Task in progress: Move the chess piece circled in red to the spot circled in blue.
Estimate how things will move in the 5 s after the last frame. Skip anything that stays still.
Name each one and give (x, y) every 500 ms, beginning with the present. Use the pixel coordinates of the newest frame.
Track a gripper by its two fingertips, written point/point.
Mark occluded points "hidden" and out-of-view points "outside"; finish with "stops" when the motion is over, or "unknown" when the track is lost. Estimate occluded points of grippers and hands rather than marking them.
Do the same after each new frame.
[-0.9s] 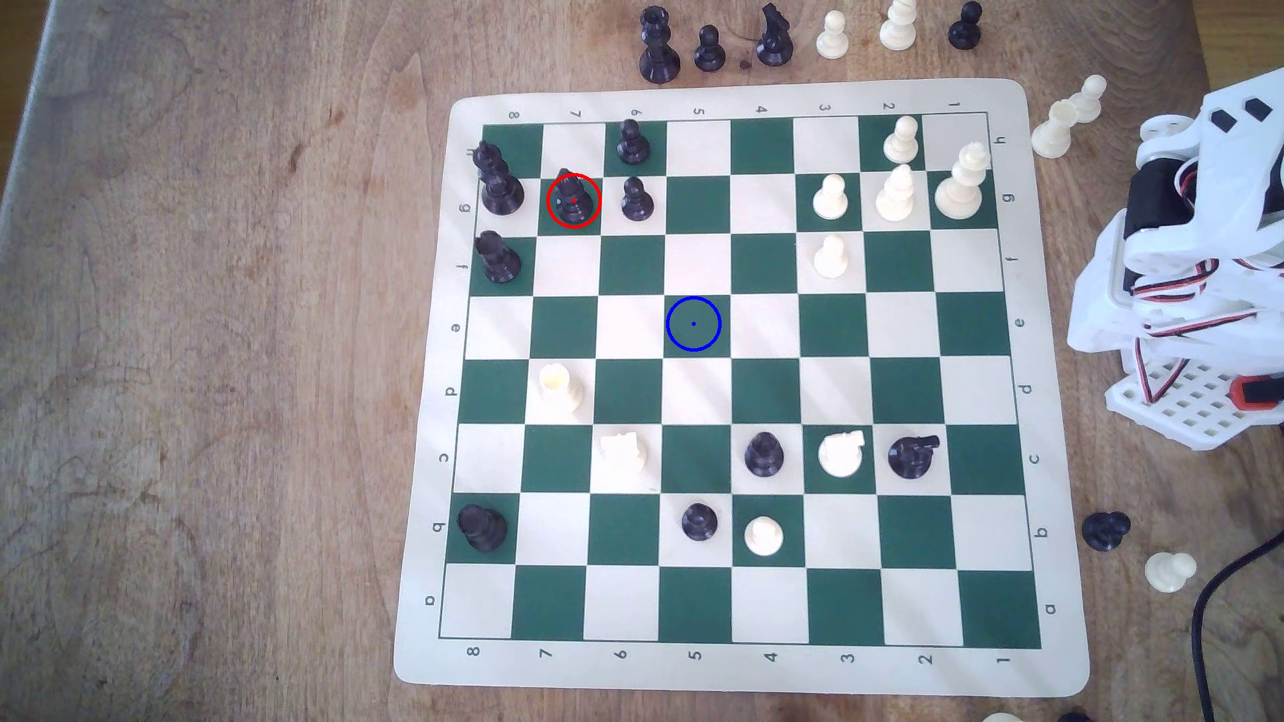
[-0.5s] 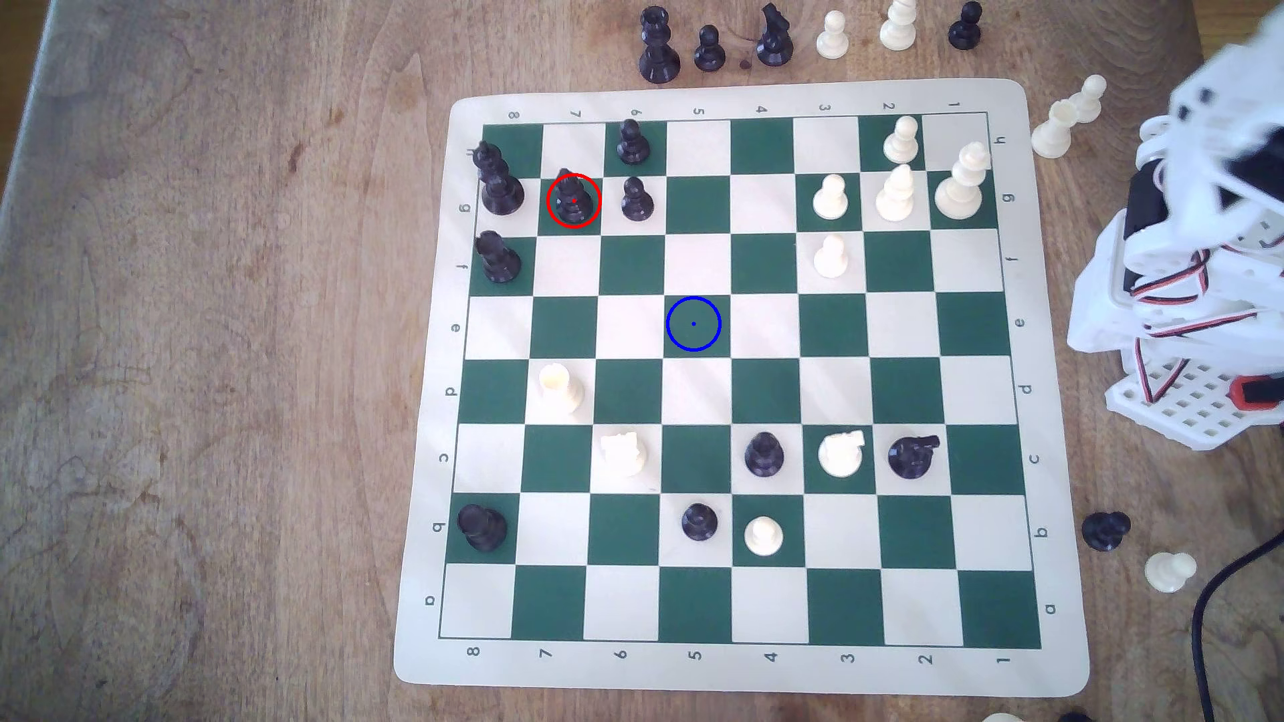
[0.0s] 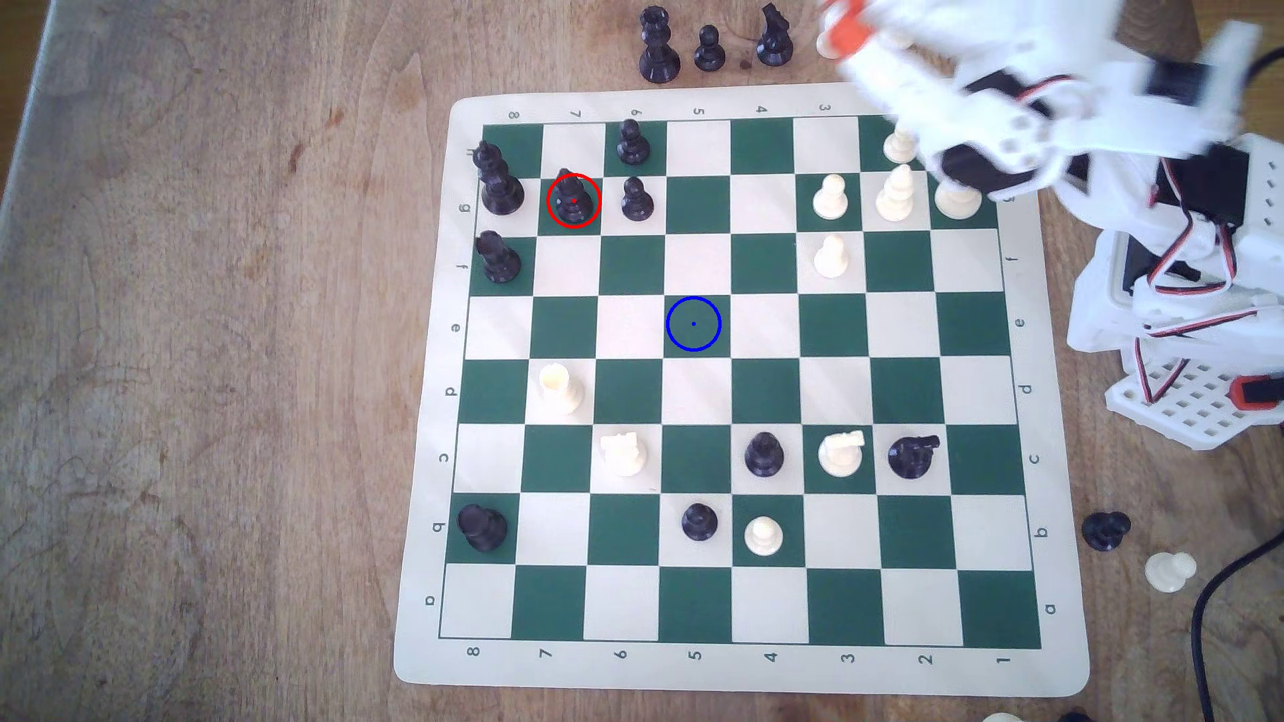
gripper: (818, 1)/(818, 1) (772, 68)/(772, 68) (688, 107)/(684, 119) (620, 118)/(606, 150) (566, 127)/(551, 165) (559, 153)/(547, 189) (555, 156)/(544, 188) (557, 163)/(547, 193) (555, 175)/(547, 199) (556, 174)/(552, 186) (543, 156)/(539, 169)

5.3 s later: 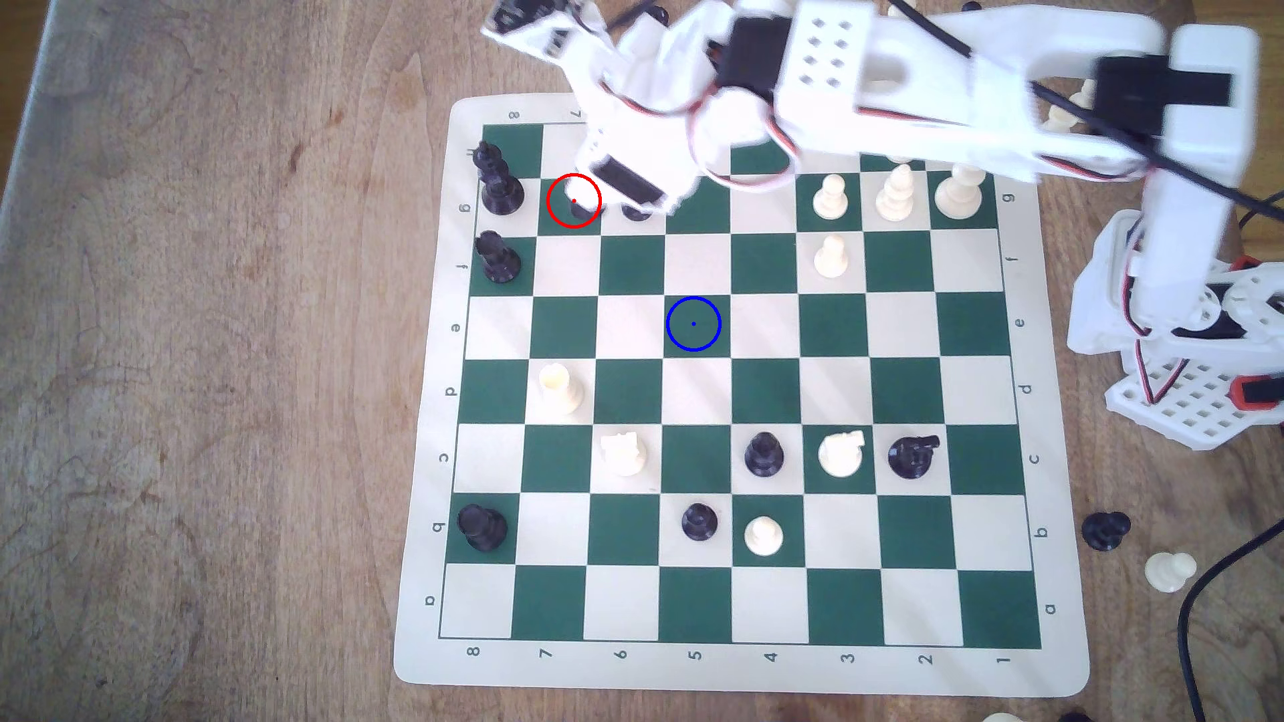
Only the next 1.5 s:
black chess bishop: (584, 195) (637, 252) (690, 309) (692, 317)
gripper: (573, 170)/(569, 183) (671, 268)/(669, 282) (664, 287)/(664, 301) (666, 297)/(665, 310)

